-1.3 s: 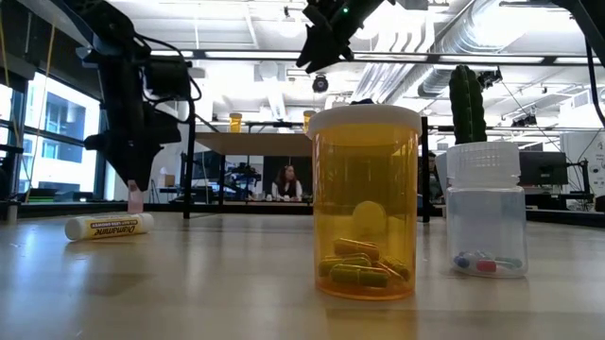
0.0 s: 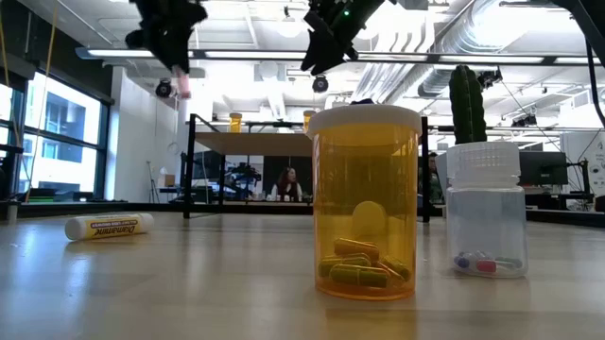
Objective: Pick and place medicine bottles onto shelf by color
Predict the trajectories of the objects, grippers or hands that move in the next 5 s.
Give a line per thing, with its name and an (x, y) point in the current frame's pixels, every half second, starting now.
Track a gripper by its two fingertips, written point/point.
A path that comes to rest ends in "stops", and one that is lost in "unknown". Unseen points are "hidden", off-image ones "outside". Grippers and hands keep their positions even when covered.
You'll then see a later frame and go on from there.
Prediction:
pink pill bottle: (182, 82) (197, 94) (212, 106) (223, 115) stops
robot's left gripper: (181, 75)/(187, 73) (210, 72)/(216, 69) (221, 101)/(227, 99) (222, 108)/(228, 106) (221, 108)/(227, 107) (222, 108)/(227, 107) (223, 108)/(228, 106) (224, 112)/(229, 111) (222, 113)/(231, 110) (237, 87)/(246, 82) (236, 57)/(241, 46)
robot's right gripper: (303, 70)/(312, 75) (311, 76)/(321, 79) (316, 79)/(326, 82) (318, 81)/(327, 83) (320, 82)/(329, 84) (321, 83)/(330, 85) (321, 83)/(330, 85) (321, 83)/(329, 85) (325, 72)/(333, 74) (333, 57)/(341, 63) (324, 34)/(329, 49)

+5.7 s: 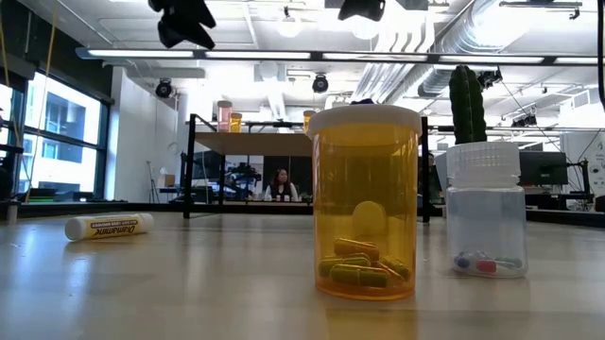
clear pill bottle with white cap: (485, 210) (485, 210) (485, 210) (485, 210) (485, 210) (485, 210) (485, 210) (485, 209) (487, 207) (488, 206) (430, 141)
robot's left gripper: (213, 46)/(213, 28) (205, 40)/(204, 20) (205, 40)/(203, 20) (204, 40)/(205, 19) (202, 34)/(202, 10) (199, 29)/(198, 2) stops
robot's right gripper: outside/(341, 19) outside/(379, 15) outside outside outside outside outside/(453, 13) (495, 77)/(436, 111) (502, 176)/(442, 187) (482, 173)/(453, 183) (426, 114)/(426, 131)

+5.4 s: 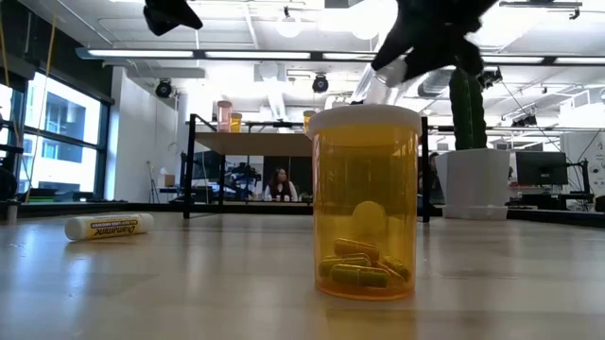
clear pill bottle with white cap: (384, 90) (384, 95) (384, 101) (384, 106) hidden hidden hidden hidden hidden hidden hidden
robot's left gripper: (200, 26)/(196, 1) (201, 30)/(199, 5) (203, 39)/(205, 17) (204, 44)/(208, 23) (203, 40)/(206, 17) (202, 38)/(205, 13) (196, 43)/(199, 17) (182, 44)/(181, 16) (152, 3)/outside outside outside
robot's right gripper: (376, 71)/(386, 82) (372, 73)/(381, 80) (373, 69)/(380, 74) (378, 99)/(383, 103) (382, 113)/(387, 115) (378, 111)/(387, 115) (370, 87)/(380, 92) (365, 67)/(377, 75) (358, 58)/(370, 69) stops

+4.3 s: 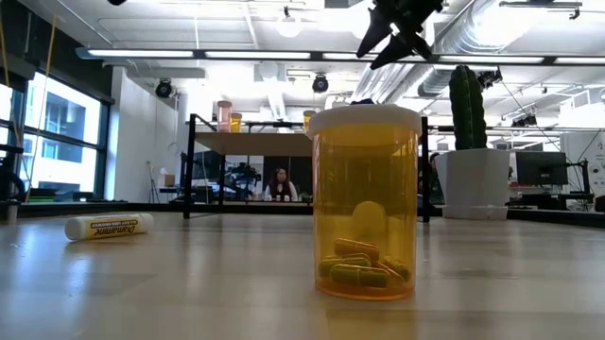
pale yellow pill bottle: hidden hidden hidden hidden hidden hidden hidden hidden (147, 66) (216, 77) (268, 81)
robot's left gripper: outside outside outside outside outside outside outside outside (61, 45)/(20, 17) (241, 70)/(232, 61) (267, 73)/(265, 72)
robot's right gripper: (358, 58)/(370, 69) (358, 58)/(370, 69) (358, 58)/(370, 69) (361, 61)/(373, 72) (363, 64)/(375, 74) (363, 64)/(375, 74) stops

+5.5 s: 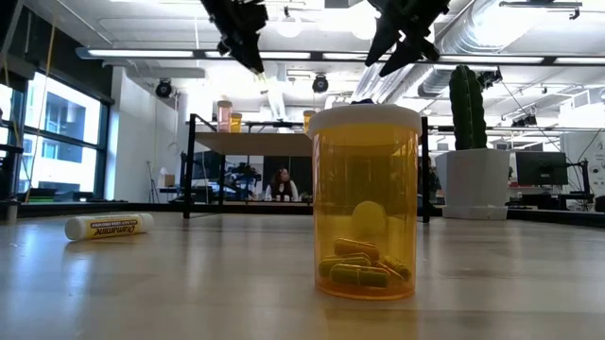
pale yellow pill bottle: (260, 80) (265, 104) (265, 115) (264, 119) stops
robot's left gripper: (258, 73)/(262, 71) (263, 95)/(266, 93) (265, 112)/(268, 110) (259, 115)/(261, 111) (263, 115)/(266, 111) (269, 106)/(272, 103) (266, 87)/(268, 81) (276, 55)/(274, 39) (274, 15)/outside (236, 10)/outside outside
robot's right gripper: (367, 67)/(380, 77) (367, 67)/(380, 77) (372, 71)/(385, 81) (373, 72)/(386, 82) (373, 72)/(386, 81) (372, 70)/(385, 80) (367, 47)/(379, 64) (407, 42)/(413, 61) (461, 28)/(458, 50) outside/(474, 26) outside

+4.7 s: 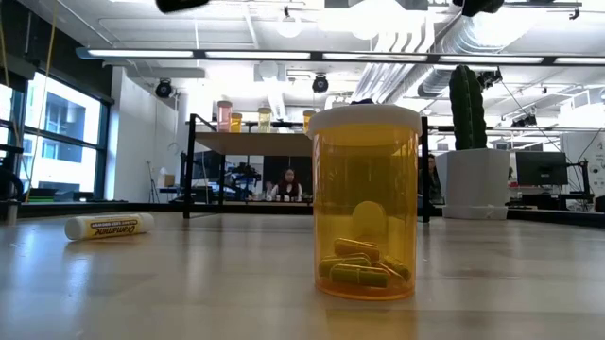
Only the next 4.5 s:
orange pill bottle with white cap: (365, 201) (365, 201) (365, 201) (365, 201) (365, 201) (365, 201) (365, 201) (365, 201) (342, 173) (292, 90)
robot's left gripper: outside (135, 6)/outside outside outside outside outside outside outside outside outside
robot's right gripper: outside/(470, 16) outside outside outside outside/(345, 28) outside/(319, 66) (413, 94)/(318, 137) (407, 152)/(328, 176) (372, 135)/(319, 158) (294, 55)/(278, 84)

